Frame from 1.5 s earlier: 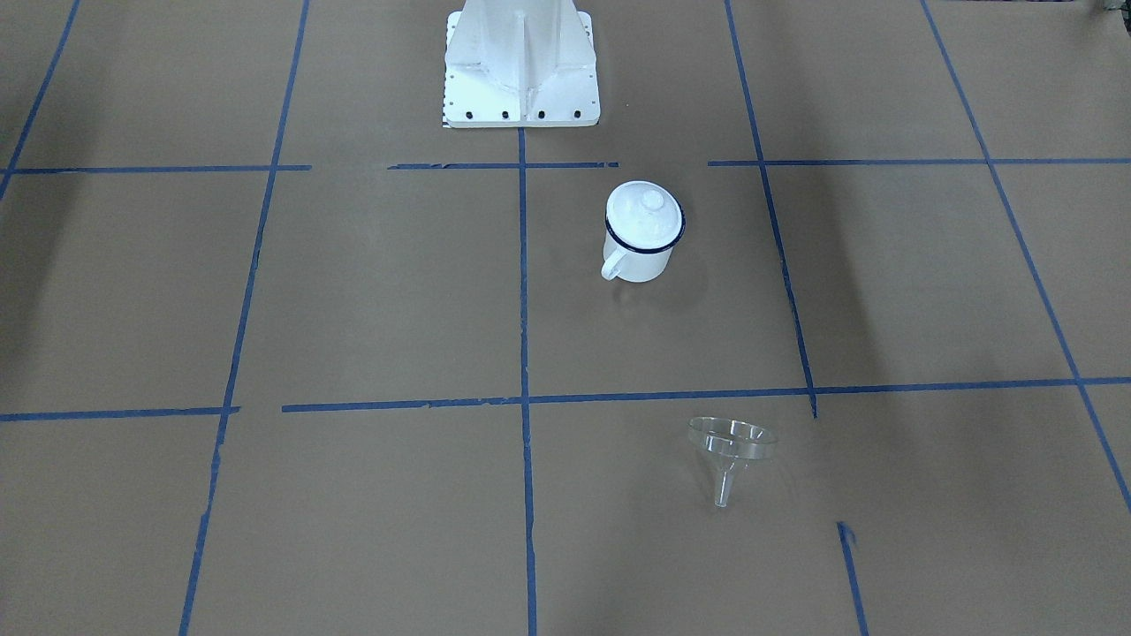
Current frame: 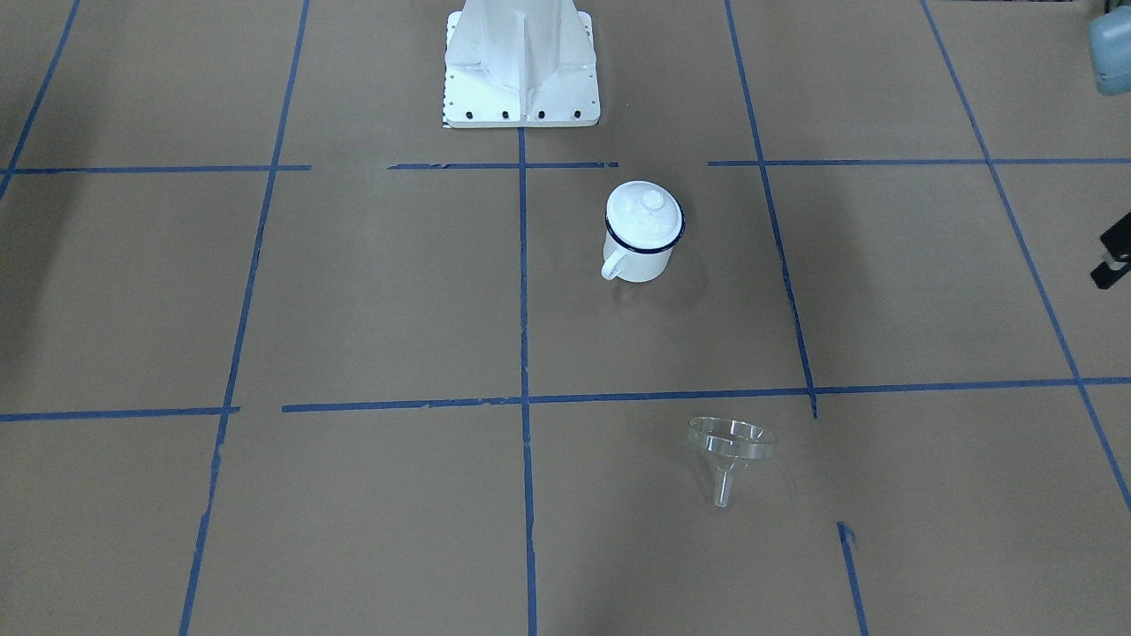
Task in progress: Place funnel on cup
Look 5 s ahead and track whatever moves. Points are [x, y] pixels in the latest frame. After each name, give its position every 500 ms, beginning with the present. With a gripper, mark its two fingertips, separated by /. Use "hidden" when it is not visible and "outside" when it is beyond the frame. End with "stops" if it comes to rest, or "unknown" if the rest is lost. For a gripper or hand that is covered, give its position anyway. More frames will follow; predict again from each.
white round lid: [643, 212] [643, 212] [643, 212] [643, 212] [643, 212] [643, 212] [643, 212] [643, 213] [645, 209] [653, 197] [688, 197]
robot's left gripper: outside/[1101, 284] [932, 262]/[859, 256] [791, 241]/[722, 233] [712, 223]/[649, 220] [693, 216]/[635, 213] [681, 212]/[633, 209] [672, 206]/[628, 204] [667, 204]/[626, 202] [662, 203]/[634, 202] [672, 186]/[648, 184] [708, 181]/[684, 181]

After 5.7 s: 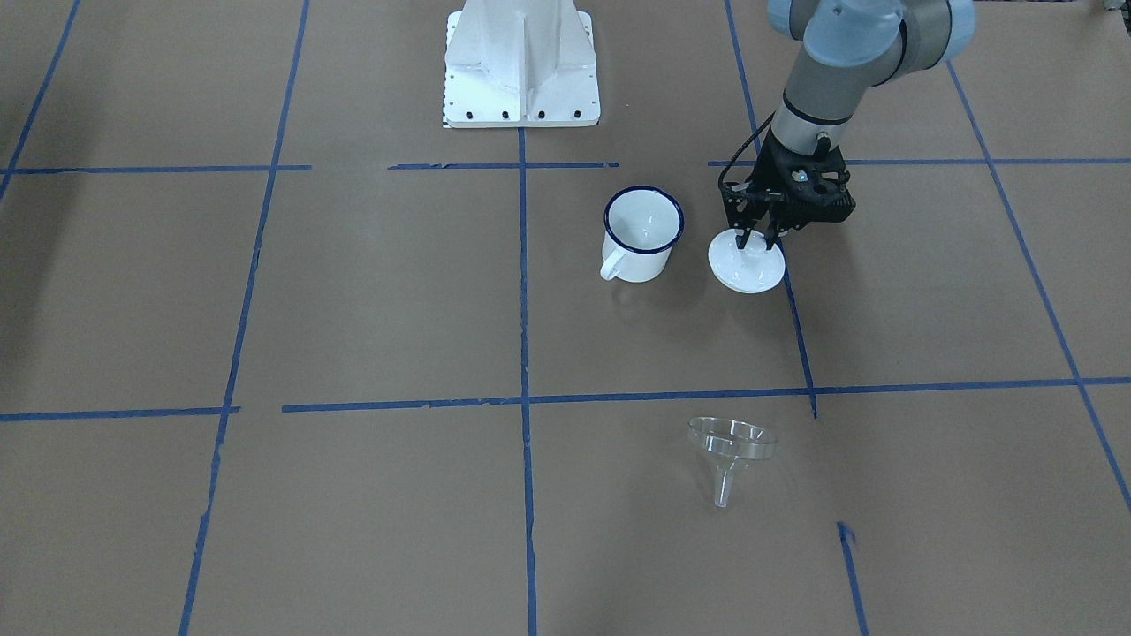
white round lid: [746, 260] [747, 272] [747, 284] stops
clear plastic funnel: [730, 450] [730, 450] [730, 450] [730, 450] [730, 450] [730, 450] [730, 450] [730, 450] [730, 451] [733, 432] [748, 345]
robot's left gripper: [763, 246]/[740, 245] [770, 274]/[747, 273] [793, 278]/[739, 275] [825, 313]/[764, 321] [760, 361]/[723, 394] [731, 407]/[707, 444] [726, 417]/[704, 452] [727, 438]/[710, 465] [731, 451]/[719, 471] [722, 458]/[719, 462] [740, 401]/[737, 404]

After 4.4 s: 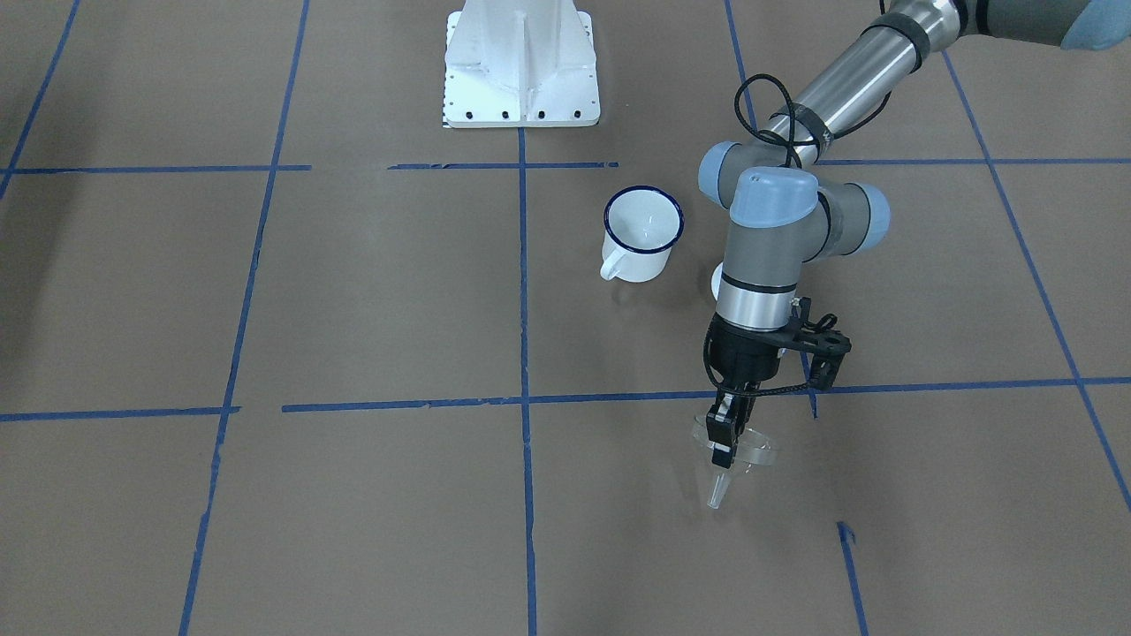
clear plastic funnel: [730, 452] [745, 365] [759, 278] [740, 201] [687, 173] [662, 177] [649, 205] stops
robot's left gripper: [723, 460]/[721, 463] [733, 424]/[731, 427] [756, 309]/[752, 312] [708, 200]/[703, 202] [645, 183]/[639, 185] [629, 191]/[624, 193] [636, 204]/[609, 216] [646, 194]/[587, 218] [648, 176]/[584, 195] [748, 199]/[671, 211] [947, 263]/[858, 265]

